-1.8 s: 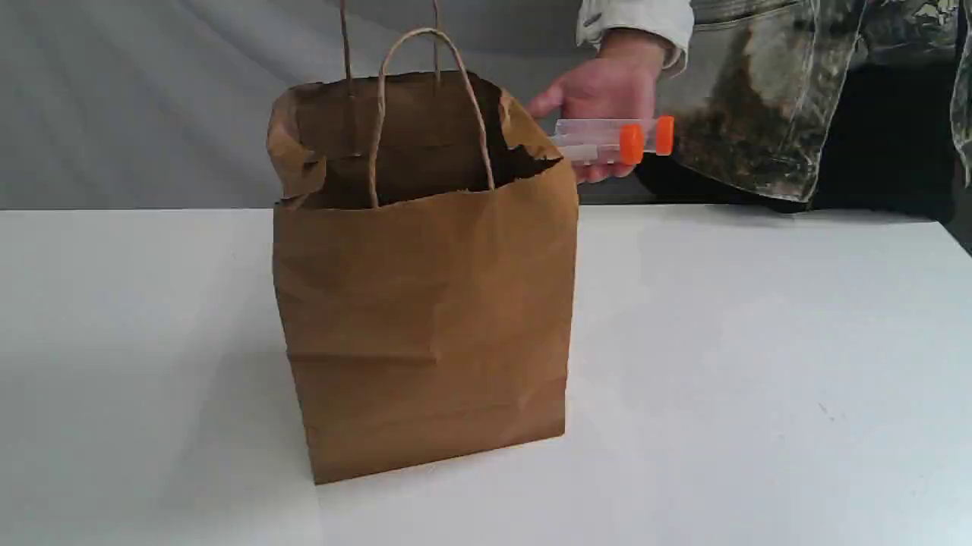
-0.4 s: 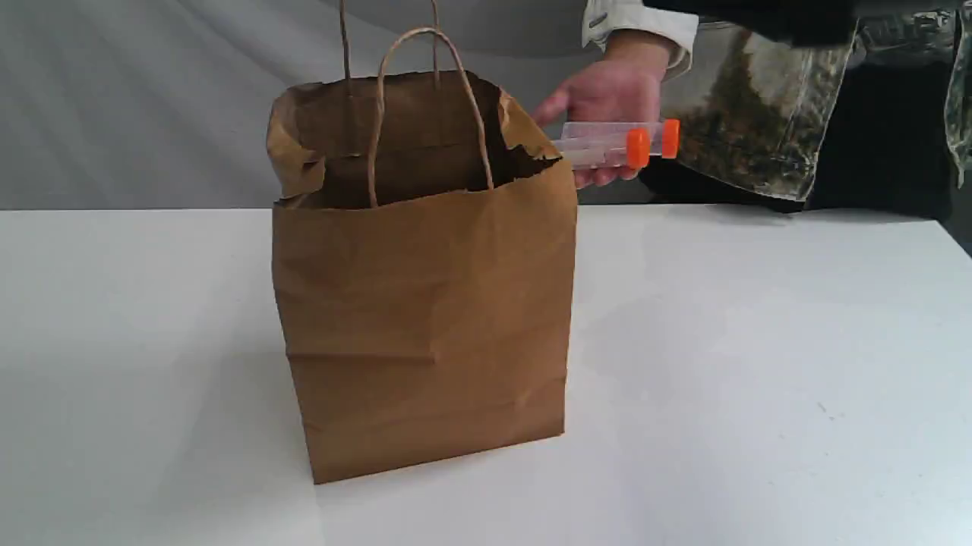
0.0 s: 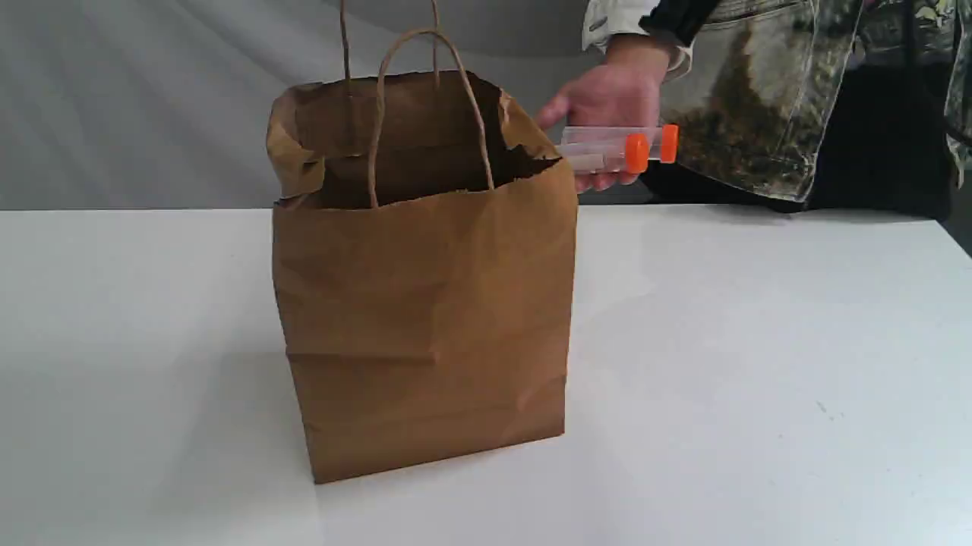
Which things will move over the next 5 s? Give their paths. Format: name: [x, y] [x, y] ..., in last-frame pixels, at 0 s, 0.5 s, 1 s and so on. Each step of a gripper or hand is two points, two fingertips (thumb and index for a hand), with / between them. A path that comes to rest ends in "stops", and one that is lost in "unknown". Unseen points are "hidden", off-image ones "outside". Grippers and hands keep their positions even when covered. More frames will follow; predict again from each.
brown paper bag: [425, 273] [425, 273] [425, 273] [425, 273] [425, 273] [425, 273] [425, 273] [387, 245] [391, 273] [395, 292] [396, 297]
clear tube with orange cap: [620, 143] [622, 146] [623, 151] [620, 154] [619, 157] [618, 160] stops
clear tube with orange cap: [589, 156] [594, 159] [594, 164] [591, 168] [590, 170] [589, 173] stops
right gripper: [642, 24]/[677, 44] outside [509, 27]/[524, 49] [498, 103]/[515, 124] [493, 118]/[510, 137] [489, 114]/[505, 131] [486, 109]/[501, 124] [483, 126]/[498, 143] [486, 138]/[501, 158] [488, 144]/[503, 166] [489, 146]/[505, 169]
hand on the left: [538, 123]/[574, 190] [540, 127]/[579, 193] [541, 131]/[580, 198] [539, 134]/[579, 201] [539, 136]/[578, 204] [538, 138]/[578, 207] [538, 140]/[577, 209] [532, 142]/[553, 208] [535, 144]/[567, 210] [537, 145]/[575, 212] [538, 146]/[576, 213]

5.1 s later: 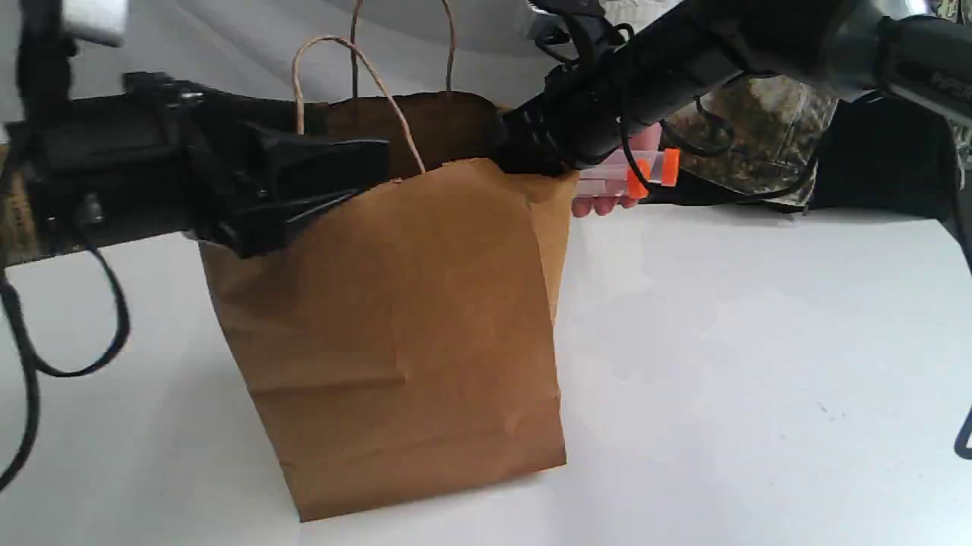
brown paper bag: [396, 297] [387, 311] [443, 291] [450, 293] [457, 295] [487, 252] [460, 231] [469, 240] [478, 246] stops
clear tube with orange cap: [621, 167] [617, 167] [577, 124] hidden hidden hidden hidden hidden hidden hidden hidden
left gripper: [387, 159]/[325, 115] [357, 171]/[352, 103] [374, 3]/[364, 0] [430, 6]/[419, 0] [454, 8]/[442, 0] [443, 113]/[442, 73] [399, 118]/[398, 55] [387, 108]/[400, 51] [368, 86]/[387, 32] outside outside
right gripper: [489, 146]/[506, 170] [492, 146]/[510, 171] [604, 164]/[623, 188] [613, 161]/[631, 186] [617, 156]/[635, 183] [555, 106]/[576, 133] [525, 92]/[545, 114] [520, 85]/[539, 112] outside outside outside
hand on the left: [538, 146]/[576, 214] [536, 146]/[574, 212] [535, 106]/[556, 164] [441, 52]/[473, 106] [472, 93]/[500, 146] [612, 120]/[636, 157] [673, 95]/[694, 121] [605, 72]/[627, 100] [501, 62]/[520, 89] outside outside
hand on the right: outside outside outside outside outside outside outside [852, 149]/[855, 171] [786, 132]/[789, 154] [652, 136]/[655, 157] [501, 160]/[508, 180]

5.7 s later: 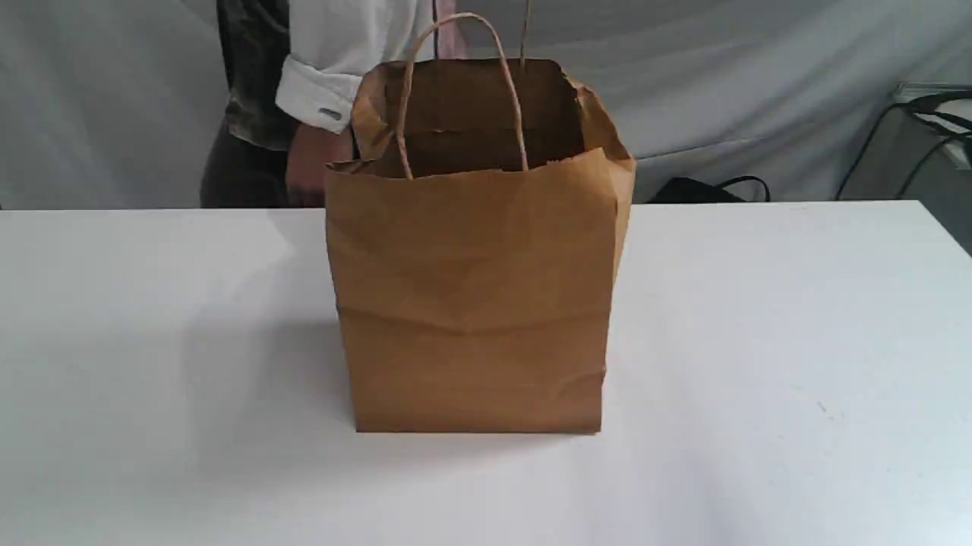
hand on the right: [290, 194]/[301, 212] [181, 189]/[177, 204] [71, 184]/[53, 196] outside outside outside outside outside outside outside outside

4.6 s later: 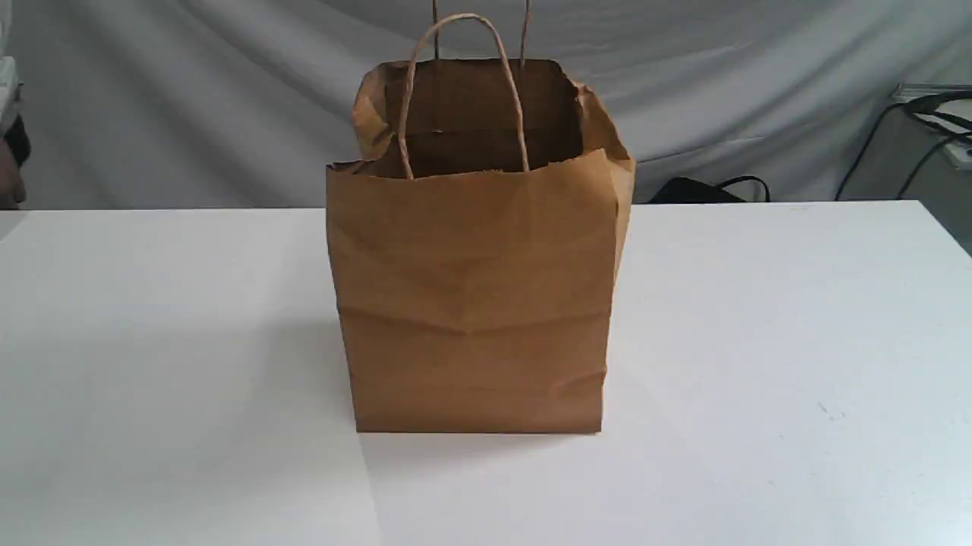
hand on the left: [23, 197]/[11, 212] [29, 202]/[17, 217] [56, 188]/[43, 204] [49, 183]/[37, 202] outside outside [31, 80]/[11, 105] [35, 83]/[10, 109] outside [27, 124]/[8, 146] [55, 107]/[42, 129]

